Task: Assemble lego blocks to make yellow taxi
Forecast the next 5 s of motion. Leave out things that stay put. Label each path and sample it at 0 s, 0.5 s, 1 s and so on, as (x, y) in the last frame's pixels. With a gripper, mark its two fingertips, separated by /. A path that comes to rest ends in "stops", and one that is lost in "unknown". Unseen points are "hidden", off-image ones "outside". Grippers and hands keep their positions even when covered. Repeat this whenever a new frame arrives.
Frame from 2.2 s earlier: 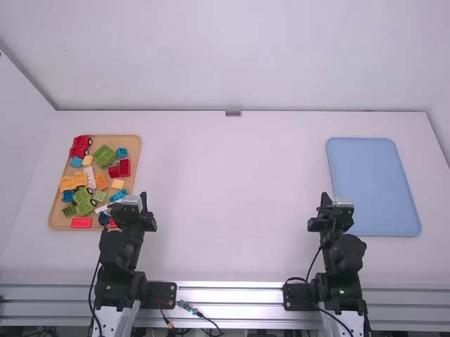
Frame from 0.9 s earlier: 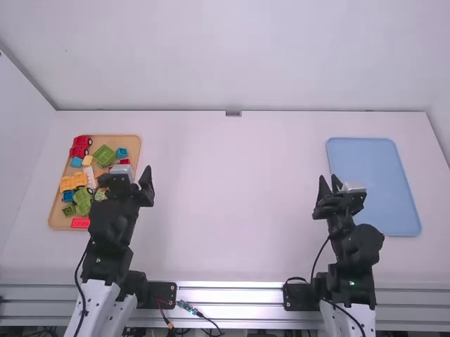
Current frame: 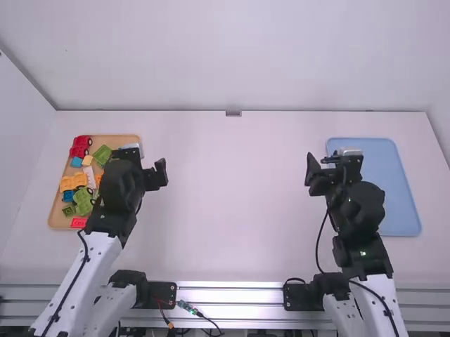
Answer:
robot's left gripper: (135, 163)/(163, 160) (129, 164)/(160, 158) (114, 167)/(143, 152) (112, 174)/(139, 155) (95, 182)/(114, 157) (74, 176)/(87, 150) (69, 183)/(75, 157) (66, 187)/(72, 160) (72, 191)/(78, 166) (74, 191)/(80, 167) (78, 193)/(83, 170)
robot's right gripper: (309, 153)/(333, 152) (297, 135)/(332, 131) (290, 124)/(324, 120) (282, 140)/(312, 135) (280, 143)/(310, 138) stops

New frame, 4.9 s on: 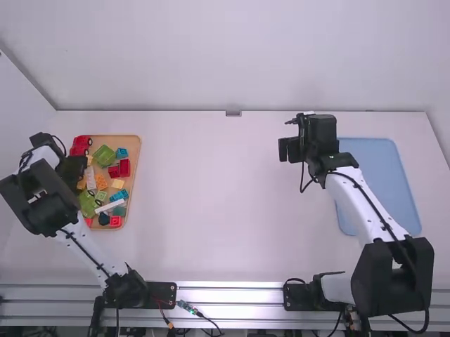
yellow lego car base: (73, 183) (74, 183) (75, 183) (91, 174) (134, 152) (176, 130) (206, 149) (226, 195) (227, 200) stops
robot's left gripper: (79, 193)/(85, 169) (78, 192)/(82, 174) (79, 191)/(82, 177) (79, 193)/(82, 179) (60, 171)/(66, 156) (142, 132)/(157, 127) (198, 153)/(211, 162) (217, 188)/(219, 203) (219, 193)/(220, 207) (220, 188)/(220, 203) (218, 193)/(218, 207)
robot's right gripper: (280, 143)/(310, 138) (280, 143)/(310, 138) (280, 143)/(310, 138) (280, 143)/(310, 138) (280, 141)/(310, 136) (287, 137)/(317, 135) (302, 141)/(332, 142) (291, 150)/(319, 146) (278, 152)/(306, 143) (276, 163)/(303, 152) (276, 165)/(304, 153)

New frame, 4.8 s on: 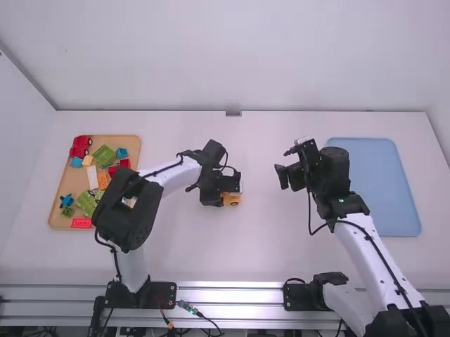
robot's left gripper: (220, 189)/(220, 204) (218, 194)/(218, 208) (216, 186)/(217, 211) (210, 157)/(217, 183) (119, 139)/(146, 143) (85, 157)/(109, 140) (69, 146)/(98, 136) (63, 163)/(90, 155) (71, 153)/(98, 150) (68, 156)/(95, 155) (67, 156)/(92, 155)
robot's right gripper: (276, 165)/(304, 153) (275, 165)/(303, 153) (275, 165)/(303, 153) (274, 164)/(302, 151) (275, 156)/(303, 143) (275, 148)/(305, 135) (273, 151)/(302, 137) (273, 151)/(301, 138) (273, 153)/(301, 140) (267, 154)/(295, 140) (259, 156)/(287, 141)

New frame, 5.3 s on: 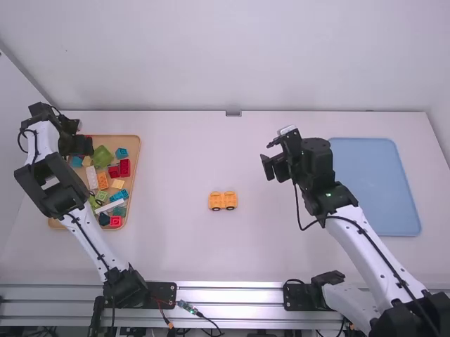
robot's left gripper: (68, 153)/(91, 152) (63, 154)/(88, 148) (69, 166)/(91, 163) (66, 167)/(89, 163) (71, 163)/(94, 154) (76, 165)/(95, 158) (75, 163)/(94, 154) (82, 164)/(99, 155) (87, 166)/(100, 158) (89, 165)/(99, 161) (90, 164)/(97, 162)

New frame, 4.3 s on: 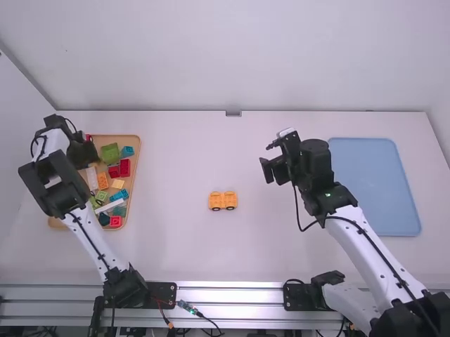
small yellow lego brick: (92, 161) (91, 159) (90, 157) hidden hidden hidden (260, 200) (265, 198) (263, 200) stops
robot's left gripper: (88, 165)/(99, 160) (90, 164)/(97, 162) (87, 159)/(94, 156) (101, 134)/(109, 132) (183, 131)/(189, 134) (243, 188)/(243, 196) (255, 196)/(254, 204) (259, 195)/(259, 203) (260, 195)/(260, 202) (260, 197)/(260, 204) (258, 188)/(258, 214)
robot's right gripper: (261, 158)/(290, 145) (261, 158)/(290, 145) (261, 158)/(290, 144) (268, 155)/(297, 144) (282, 152)/(313, 145) (313, 155)/(347, 155) (323, 177)/(358, 180) (318, 175)/(352, 176) (305, 176)/(337, 173) stops

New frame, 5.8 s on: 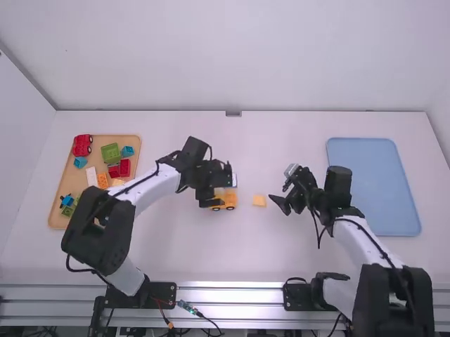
robot's left gripper: (224, 174)/(224, 202) (224, 183)/(223, 211) (222, 178)/(223, 207) (225, 185)/(226, 212) (226, 182)/(227, 209) (222, 184)/(224, 211) (225, 186)/(225, 212) (227, 188)/(227, 213) (226, 185)/(227, 211) (225, 186)/(228, 211) (226, 185)/(227, 204)
robot's right gripper: (270, 195)/(287, 172) (264, 194)/(280, 171) (255, 199)/(267, 172) (255, 204)/(265, 179) (253, 209)/(261, 183) (253, 209)/(260, 184) (254, 212)/(259, 187) (254, 211)/(259, 185) (255, 208)/(258, 190) stops

